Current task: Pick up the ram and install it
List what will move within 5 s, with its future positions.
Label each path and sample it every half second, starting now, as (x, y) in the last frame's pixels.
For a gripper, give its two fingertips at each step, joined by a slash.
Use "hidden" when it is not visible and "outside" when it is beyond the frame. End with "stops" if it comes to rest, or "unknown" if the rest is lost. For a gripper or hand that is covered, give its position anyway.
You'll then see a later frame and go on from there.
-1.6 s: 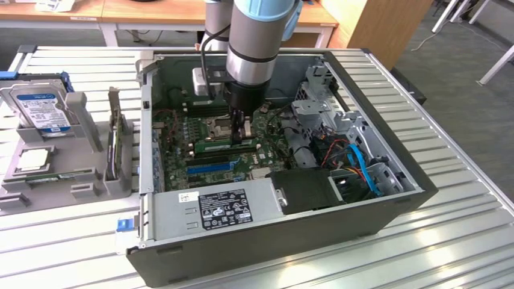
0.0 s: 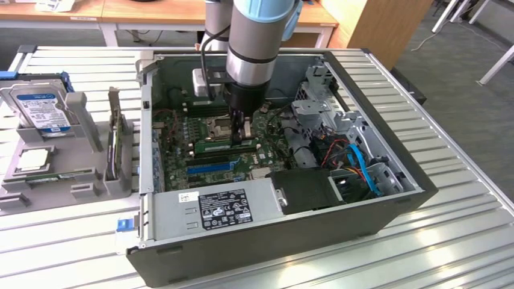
black robot gripper: (236, 145)/(235, 143) (236, 146)/(235, 143) (236, 146)/(235, 144) (235, 147)/(235, 144) (235, 147)/(234, 144) (236, 149)/(234, 142) (237, 150)/(234, 139) (238, 150)/(234, 138) (238, 150)/(234, 137) (238, 147)/(234, 134) (239, 143)/(235, 130)

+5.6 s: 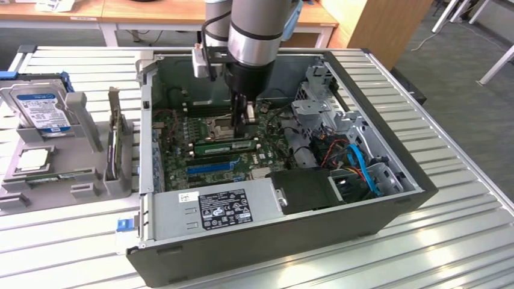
black robot gripper: (239, 137)/(235, 124) (240, 133)/(236, 121) (241, 129)/(237, 117) (242, 125)/(237, 113) (242, 121)/(238, 109) (242, 118)/(238, 106) (243, 115)/(239, 104) (243, 115)/(239, 104) (243, 115)/(239, 104) (242, 114)/(239, 104) (242, 112)/(241, 108)

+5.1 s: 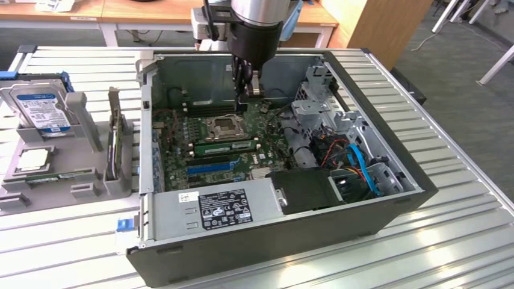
black robot gripper: (242, 112)/(241, 109) (242, 112)/(241, 109) (243, 111)/(242, 109) (245, 111)/(244, 109) (247, 111)/(246, 109) (249, 111)/(248, 108) (253, 111)/(253, 108) (256, 111)/(256, 108) (257, 111)/(256, 108) (257, 113)/(256, 111) (256, 116)/(255, 114)

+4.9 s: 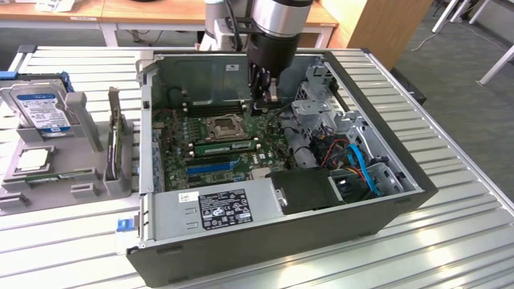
black robot gripper: (256, 116)/(255, 113) (255, 118)/(254, 115) (255, 121)/(254, 118) (254, 123)/(253, 120) (254, 125)/(253, 123) (253, 128)/(252, 126) (253, 130)/(252, 128) (252, 133)/(251, 130) stops

